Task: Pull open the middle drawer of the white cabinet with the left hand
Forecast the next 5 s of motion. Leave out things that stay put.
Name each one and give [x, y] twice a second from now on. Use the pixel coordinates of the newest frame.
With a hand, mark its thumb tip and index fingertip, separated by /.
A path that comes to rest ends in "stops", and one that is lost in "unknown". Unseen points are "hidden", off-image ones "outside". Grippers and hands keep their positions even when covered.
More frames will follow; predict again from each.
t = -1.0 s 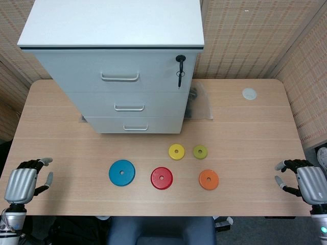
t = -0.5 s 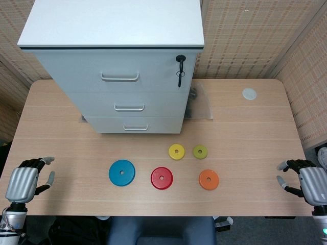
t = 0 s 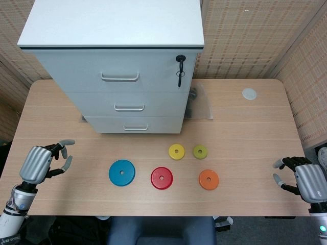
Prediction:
white middle drawer: [128, 104] [128, 104] [128, 104] [128, 104] [128, 105] [128, 109] [127, 113] [127, 116] [127, 119] [127, 122] [126, 126]
left robot hand: [71, 157]/[74, 142] [94, 134]/[105, 121] [109, 123]/[122, 110] [113, 119]/[125, 107] [114, 120]/[126, 108] [113, 126]/[125, 115] [110, 135]/[123, 124] [107, 141]/[121, 130] [105, 149]/[119, 138] [104, 156]/[118, 145] [101, 164]/[117, 152]

